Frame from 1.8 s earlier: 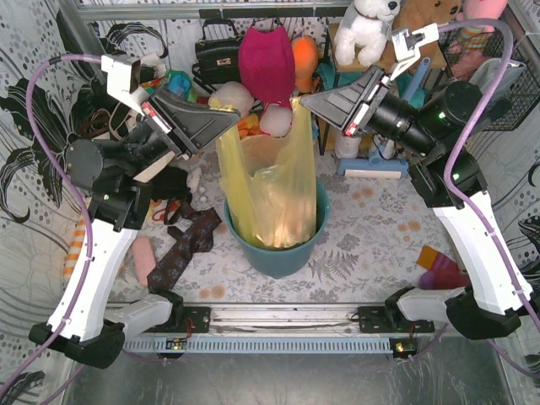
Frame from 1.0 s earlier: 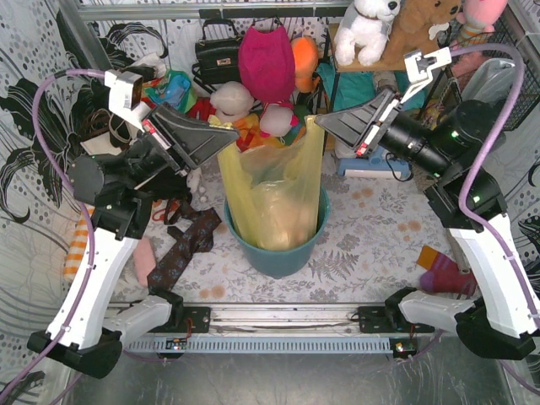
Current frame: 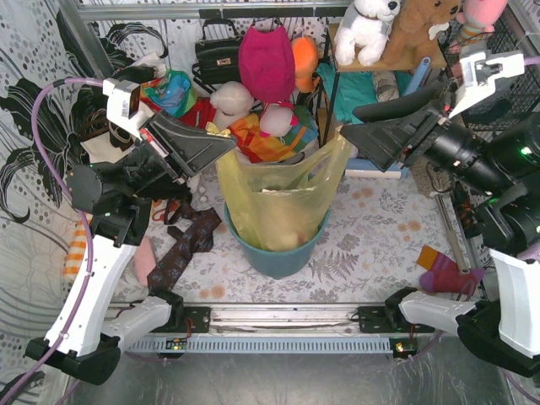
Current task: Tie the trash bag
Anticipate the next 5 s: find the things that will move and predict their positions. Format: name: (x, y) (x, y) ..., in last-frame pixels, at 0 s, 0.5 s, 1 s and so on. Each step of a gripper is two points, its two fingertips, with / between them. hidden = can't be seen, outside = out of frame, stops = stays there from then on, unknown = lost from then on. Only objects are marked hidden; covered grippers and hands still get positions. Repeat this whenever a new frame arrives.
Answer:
robot's left gripper: (231, 137)/(231, 137) (231, 140)/(231, 140) (230, 143)/(230, 143) (227, 145)/(227, 145) (229, 136)/(224, 159) (188, 150)/(200, 189) (229, 150)/(235, 181) (252, 160)/(243, 197) (261, 180)/(256, 193) (264, 193)/(262, 196) (267, 202)/(267, 203)
robot's right gripper: (341, 127)/(351, 111) (276, 153)/(275, 121) (237, 187)/(225, 144) (220, 171)/(219, 143) (218, 164)/(218, 164) (228, 161)/(228, 161) stops

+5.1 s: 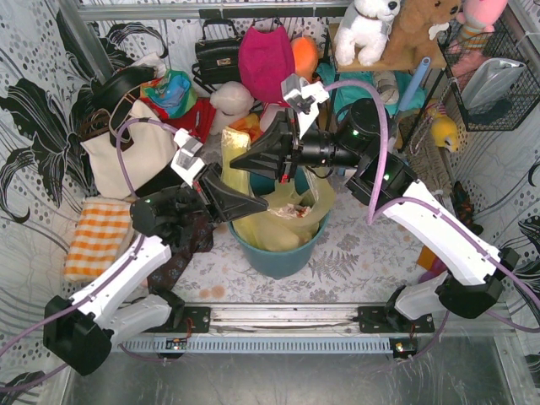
robot's left gripper: (266, 203)/(266, 203) (267, 200)/(267, 200) (267, 200)/(267, 200) (266, 201)/(266, 201) (266, 201)/(266, 201) (266, 201)/(266, 201) (265, 207)/(265, 207) (259, 223)/(257, 229) (256, 205)/(253, 231) (249, 184)/(248, 211) (249, 168)/(259, 178)
robot's right gripper: (232, 162)/(232, 162) (286, 161)/(293, 135) (300, 175)/(318, 141) (301, 161)/(311, 122) (320, 175)/(307, 146) (321, 180)/(306, 151) (308, 169)/(303, 158) (308, 155)/(308, 155) (322, 168)/(322, 168) (332, 154)/(332, 153) (334, 129)/(334, 129)

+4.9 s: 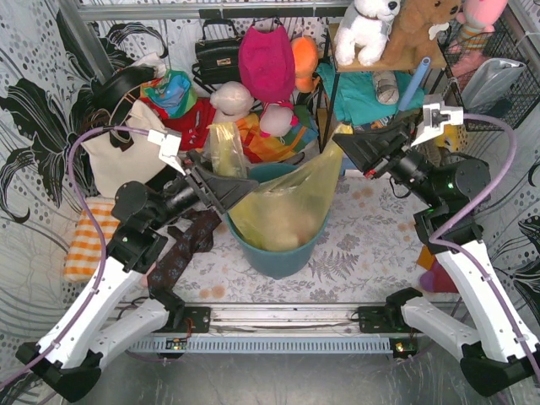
yellow plastic trash bag: (280, 198) (277, 189) (278, 187) (278, 187) (278, 188) (278, 188) (279, 189) (279, 195) stops
robot's left gripper: (249, 169)/(258, 181) (238, 158)/(254, 159) (241, 158)/(258, 154) (253, 157)/(255, 157) (257, 158)/(257, 158) (259, 160)/(259, 160) (262, 166)/(262, 166) (261, 174)/(261, 174) (263, 177)/(263, 177) (263, 178)/(263, 178) (272, 178)/(272, 178)
robot's right gripper: (335, 134)/(335, 134) (329, 111)/(329, 111) (329, 107)/(329, 106) (327, 107)/(332, 106) (321, 140)/(338, 127) (309, 151)/(312, 137) (314, 149)/(314, 148) (313, 165)/(319, 139) (313, 177)/(309, 145) (315, 168)/(309, 149) (317, 162)/(317, 162)

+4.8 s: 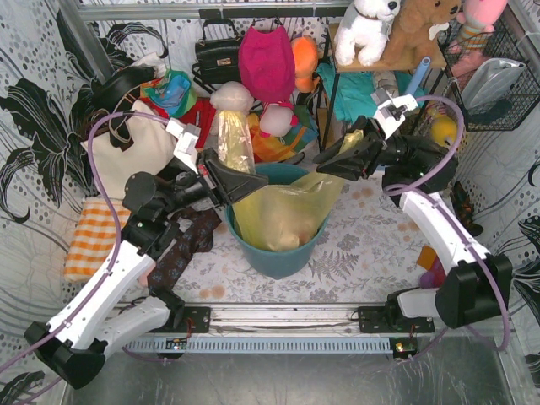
yellow plastic trash bag: (282, 197) (279, 201) (277, 207) (279, 212) (279, 211) (277, 208) (275, 211) (275, 215) stops
robot's left gripper: (268, 178)/(268, 178) (271, 180)/(271, 180) (283, 199)/(283, 199) (283, 220)/(283, 220) (282, 220)/(282, 220) (277, 213)/(278, 223) (256, 183)/(268, 209) (249, 169)/(261, 188) (233, 144)/(254, 160) (252, 148)/(265, 164) (301, 184)/(319, 201)
robot's right gripper: (317, 167)/(315, 161) (303, 160)/(303, 160) (279, 179)/(279, 179) (271, 187)/(273, 180) (297, 199)/(305, 178) (296, 195)/(296, 195) (292, 202)/(292, 202) (305, 200)/(305, 200) (305, 205)/(305, 205) stops

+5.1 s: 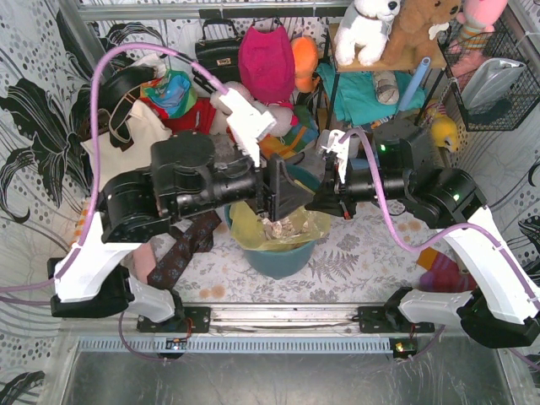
robot's left gripper: (291, 176)/(310, 192) (292, 172)/(311, 186) (293, 180)/(303, 188) (301, 191)/(301, 191) (295, 206)/(295, 206) (293, 215)/(293, 215) (296, 217)/(296, 217) (297, 219)/(297, 219) (287, 209)/(287, 209) (279, 200)/(279, 200) (276, 190)/(276, 190)
robot's right gripper: (304, 206)/(304, 206) (304, 207)/(304, 207) (305, 208)/(305, 208) (306, 216)/(308, 200) (309, 179)/(316, 159) (268, 170)/(274, 152) (281, 172)/(285, 147) (259, 182)/(259, 162) (265, 174)/(265, 174) (277, 169)/(277, 169) (285, 171)/(285, 171)

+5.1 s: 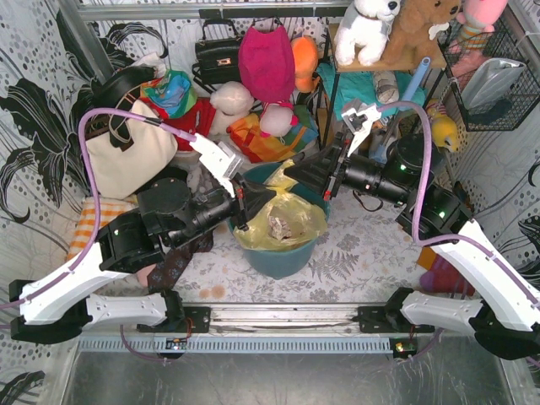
robot's right gripper: (285, 170)/(285, 170) (285, 166)/(285, 166) (285, 179)/(285, 179) (278, 206)/(278, 206) (279, 220)/(279, 220) (281, 220)/(281, 220) (284, 218)/(284, 218) (285, 216)/(285, 216) (279, 203)/(279, 203) (275, 198)/(275, 198) (266, 194)/(266, 194)

